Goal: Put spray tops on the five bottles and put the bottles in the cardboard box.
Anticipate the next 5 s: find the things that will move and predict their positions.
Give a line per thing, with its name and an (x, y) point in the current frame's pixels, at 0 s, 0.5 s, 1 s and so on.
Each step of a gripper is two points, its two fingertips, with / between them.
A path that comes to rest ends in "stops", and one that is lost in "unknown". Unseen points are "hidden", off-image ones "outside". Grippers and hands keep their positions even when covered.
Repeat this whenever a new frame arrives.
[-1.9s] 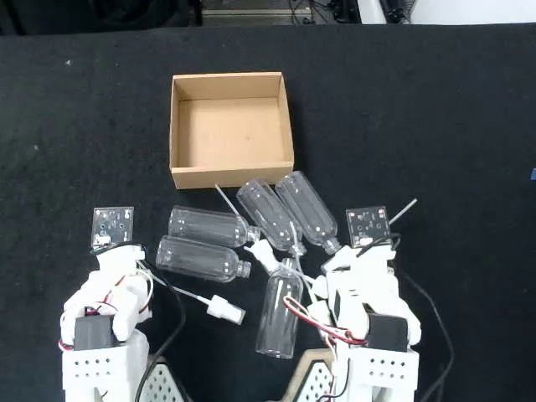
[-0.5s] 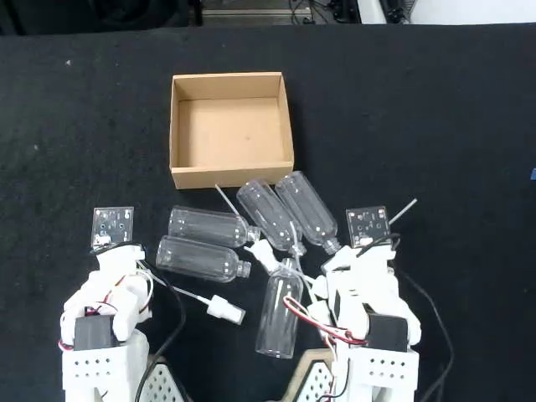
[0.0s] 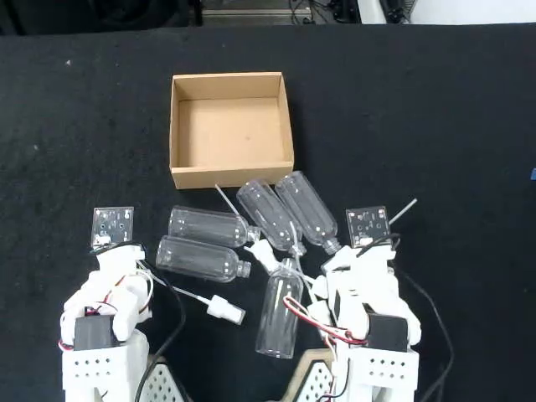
left gripper: (122, 272)/(112, 272) (122, 272)/(112, 272) (122, 272)/(112, 272) (108, 270)/(98, 271) (94, 268)/(84, 270) (149, 264)/(127, 256) (188, 301)/(167, 260) (190, 285)/(174, 239) (194, 279)/(178, 234) (202, 285)/(180, 239) (191, 292)/(177, 248)

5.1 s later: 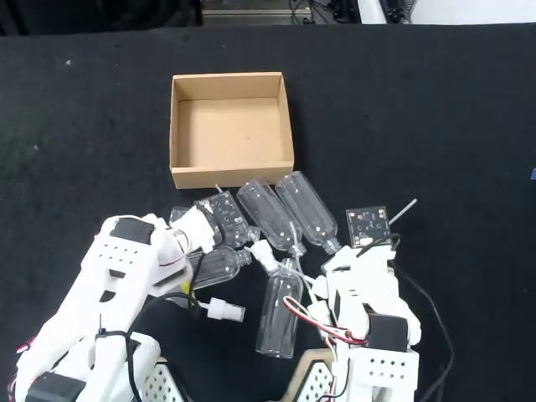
clear plastic bottle: (204, 269) (204, 271) (208, 272) (156, 266) (104, 259) (52, 253) (46, 259) (40, 264) (33, 270) (77, 227) (97, 206)
white spray top: (214, 307) (217, 310) (221, 313) stops
left gripper: (189, 294)/(176, 250) (217, 300)/(190, 253) (233, 292)/(205, 254) (180, 280)/(150, 251) (128, 268)/(94, 248) (75, 255)/(39, 245) (73, 267)/(36, 250) (70, 278)/(33, 254) (67, 290)/(30, 258) (96, 200)/(60, 203) (111, 173)/(75, 186)
right gripper: (357, 275)/(367, 274) (357, 275)/(367, 274) (357, 275)/(367, 274) (357, 275)/(367, 274) (357, 275)/(367, 274) (357, 275)/(367, 274) (357, 275)/(367, 274) (357, 275)/(367, 274) (357, 275)/(367, 274) (357, 267)/(367, 265) (318, 277)/(330, 266)

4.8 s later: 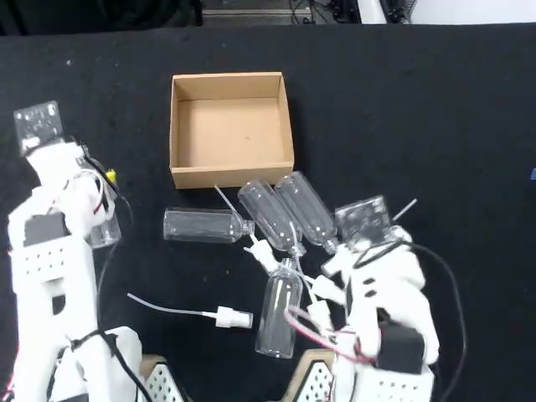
clear plastic bottle: (99, 209) (95, 201) (74, 205) (54, 209) (47, 213) (70, 204) (107, 196) (122, 192) stops
white spray top: (221, 316) (221, 316) (221, 316) (221, 316) (223, 303) hidden (430, 205) hidden hidden hidden (442, 250)
left gripper: (112, 172)/(77, 183) (110, 174)/(73, 191) (85, 177)/(51, 199) (59, 180)/(28, 206) (49, 182)/(19, 211) (77, 171)/(42, 197) (127, 171)/(86, 182) (148, 171)/(104, 177) stops
right gripper: (355, 264)/(367, 260) (261, 297)/(275, 275) (248, 310)/(258, 288) (234, 322)/(240, 302) (230, 317)/(237, 297) (295, 246)/(313, 236) (382, 222)/(401, 225) (436, 223)/(452, 234) (446, 239)/(462, 247) (442, 251)/(451, 250) (439, 262)/(431, 250)

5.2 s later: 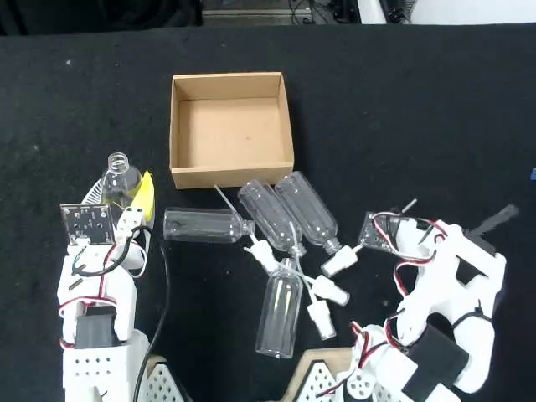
clear plastic bottle: (122, 192) (122, 192) (122, 192) (122, 192) (122, 192) (122, 192) (122, 192) (122, 192) (121, 190) (119, 186) (140, 184)
white spray top: (442, 250) (448, 255) hidden (455, 241) hidden hidden hidden hidden hidden (332, 125) (258, 82)
left gripper: (148, 171)/(104, 177) (148, 171)/(104, 177) (148, 171)/(104, 177) (148, 171)/(104, 177) (148, 171)/(104, 177) (148, 171)/(104, 177) (148, 171)/(104, 177) (148, 171)/(104, 177) (147, 168)/(102, 173) (145, 161)/(99, 168) (166, 160)/(122, 162)
right gripper: (439, 265)/(427, 250) (435, 264)/(441, 246) (439, 255)/(445, 236) (440, 251)/(444, 233) (448, 239)/(459, 225) (452, 226)/(469, 222) (450, 230)/(466, 223) (448, 232)/(462, 220) (418, 191)/(437, 183) (317, 127)/(347, 116) (235, 79)/(275, 65)

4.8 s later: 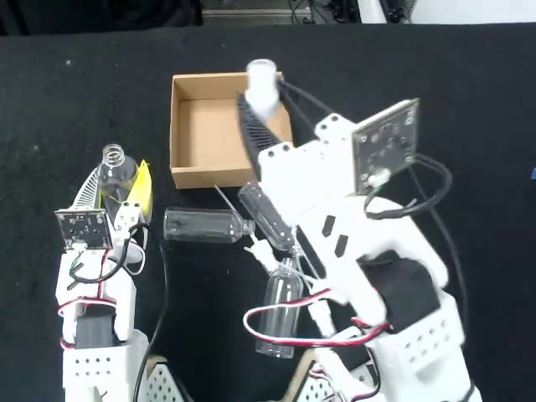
clear plastic bottle: (119, 185) (171, 182) (174, 182) (175, 182) (189, 185) stops
white spray top: (262, 94) (253, 64) (300, 99) (292, 112) (280, 99) (244, 100) (202, 106) (185, 111) (182, 125) (191, 142) (197, 152)
left gripper: (144, 160)/(99, 167) (200, 159)/(156, 155) (204, 158)/(159, 153) (205, 157)/(160, 152) (221, 164)/(175, 156) stops
right gripper: (240, 94)/(277, 79) (226, 58)/(271, 45) (267, 93)/(327, 82) (259, 107)/(320, 96) (247, 95)/(308, 82) (214, 97)/(268, 81) (175, 105)/(219, 84) (160, 111)/(199, 89) (161, 130)/(192, 109) (172, 152)/(205, 126) (181, 165)/(213, 139)

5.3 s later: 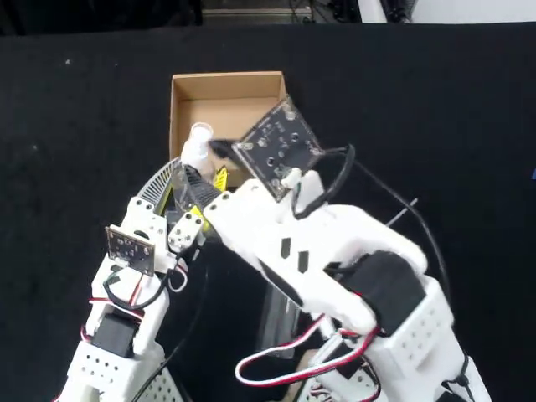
clear plastic bottle: (207, 226) (207, 226) (207, 226) (207, 226) (207, 226) (206, 229) (205, 236) (203, 242) (199, 249) (196, 256) (196, 259)
clear plastic bottle: hidden (271, 217) (271, 217) (271, 217) (271, 217) (272, 220) (273, 227) (275, 234) (275, 243) (274, 249) (274, 250)
clear plastic bottle: hidden (308, 211) (307, 213) (306, 214) (305, 216) (307, 221) (314, 228) (319, 237) (321, 246) (322, 250) (322, 250)
clear plastic bottle: (280, 311) (280, 311) (280, 311) (280, 311) (280, 311) (280, 311) (280, 312) (280, 314) (278, 321) (277, 325) (277, 327)
white spray top: hidden (258, 246) (258, 246) (258, 246) (258, 246) (258, 247) (256, 249) (254, 252) (250, 260) (246, 266) (245, 268)
white spray top: (350, 254) (350, 254) (350, 254) (350, 254) (350, 254) (352, 257) (357, 265) (361, 272) (365, 279) (371, 284) (371, 284)
white spray top: hidden (319, 285) (319, 285) (319, 285) (319, 285) (320, 285) (324, 286) (327, 288) (331, 293) stops
white spray top: (317, 307) (317, 307) (317, 307) (317, 307) (317, 307) (318, 307) (322, 308) (326, 310) (330, 314) stops
open cardboard box: (231, 131) (231, 131) (231, 131) (229, 130) (227, 128) (230, 130) (237, 136) (242, 142) (240, 152) (237, 159) (234, 162)
right gripper: (184, 166)/(209, 144) (290, 136)/(322, 126) (293, 158)/(325, 151) (291, 167)/(323, 161) (282, 150)/(316, 152) (281, 143)/(311, 150) (289, 158)/(309, 156) (295, 172)/(307, 163) (294, 182)/(305, 173) (292, 187)/(303, 179) (290, 186)/(301, 178)

